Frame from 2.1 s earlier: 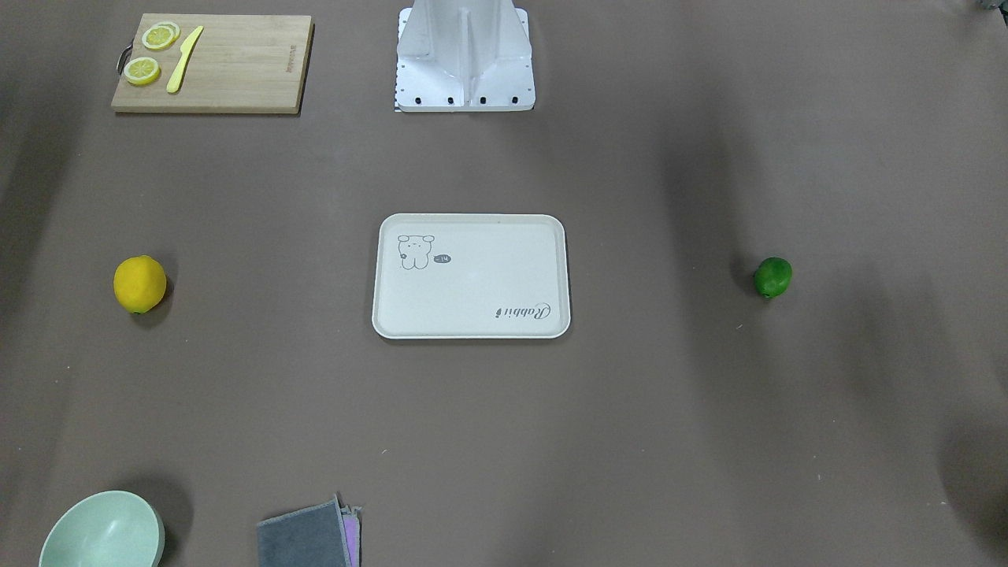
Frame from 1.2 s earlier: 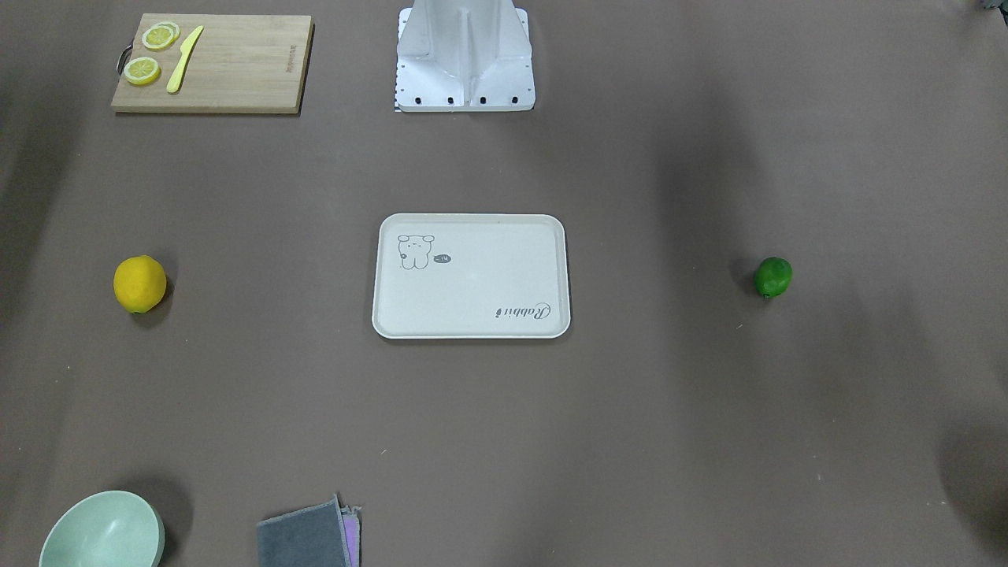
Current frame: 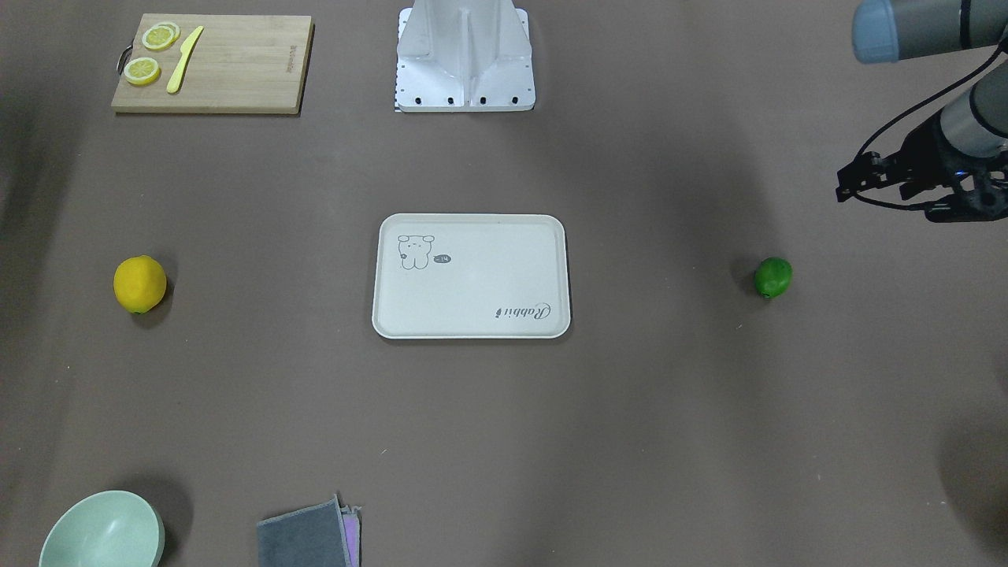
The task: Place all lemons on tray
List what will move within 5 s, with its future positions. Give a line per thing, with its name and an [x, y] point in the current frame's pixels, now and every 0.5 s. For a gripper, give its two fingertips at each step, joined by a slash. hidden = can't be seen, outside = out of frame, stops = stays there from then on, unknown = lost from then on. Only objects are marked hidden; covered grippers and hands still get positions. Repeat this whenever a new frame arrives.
yellow lemon: [140, 283] [140, 283] [140, 283] [140, 283] [140, 283] [140, 283] [212, 291] [291, 300] [361, 294] [413, 276] [416, 280]
green lemon: [772, 277] [772, 277] [772, 277] [772, 277] [771, 278] [770, 279] [780, 260] [791, 240] [790, 226] [768, 217] [700, 208]
robot's left gripper: [899, 194]/[839, 196] [849, 212]/[793, 216] [826, 241]/[774, 247] [811, 253]/[762, 259] [797, 270]/[751, 277] [783, 277]/[754, 280] [782, 266]/[753, 270] [800, 238]/[769, 242] [812, 216]/[775, 221] [778, 212]/[740, 218] [711, 199]/[674, 208]
robot's right gripper: outside [4, 281]/outside [109, 282]/[50, 291] [147, 277]/[89, 288] [162, 274]/[106, 285] [163, 275]/[120, 283] [176, 284]/[137, 292] [279, 295]/[240, 302] [405, 282]/[366, 289] [435, 263]/[399, 270] [436, 264]/[394, 272]

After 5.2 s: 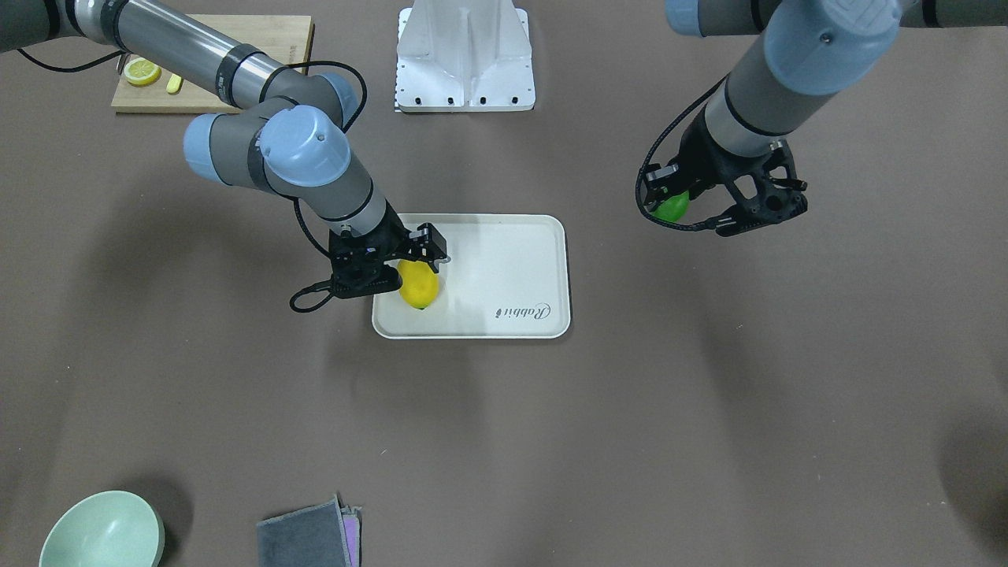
green lemon: [669, 203] [611, 203] [567, 216] [548, 247] [534, 271] stops
robot's left gripper: [685, 196]/[649, 206] [622, 191]/[589, 202] [574, 217]/[543, 229] [558, 257]/[529, 269] [547, 263]/[517, 277] [580, 264]/[529, 282] [720, 274]/[664, 284] [872, 271]/[813, 274] [982, 236]/[925, 238] outside/[1003, 184] outside/[1006, 143]
robot's right gripper: [433, 269]/[379, 278] [313, 308]/[254, 311] [79, 323]/[9, 326] outside outside outside outside stops

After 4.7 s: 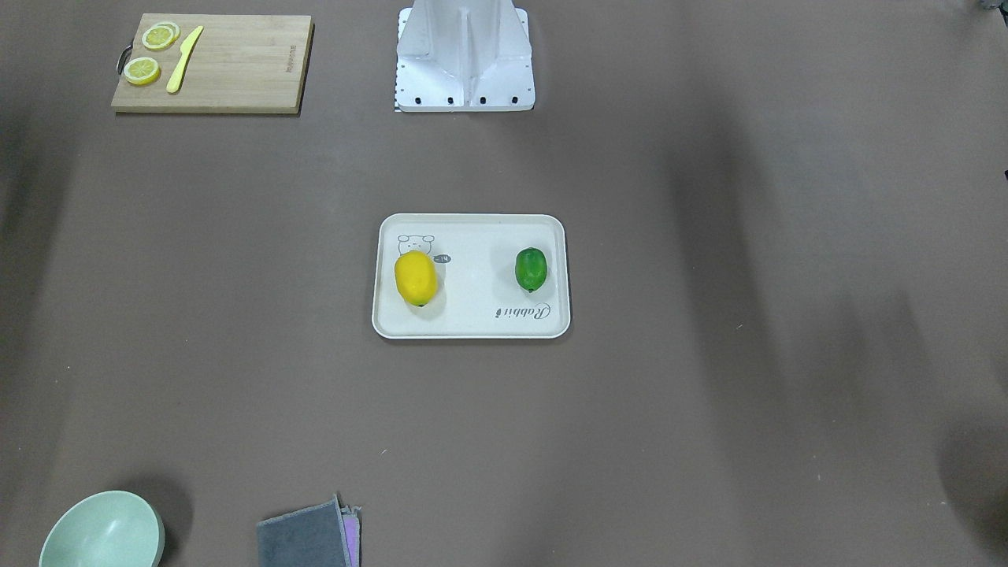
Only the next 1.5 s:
robot's left gripper: outside outside/[1006, 140] outside outside

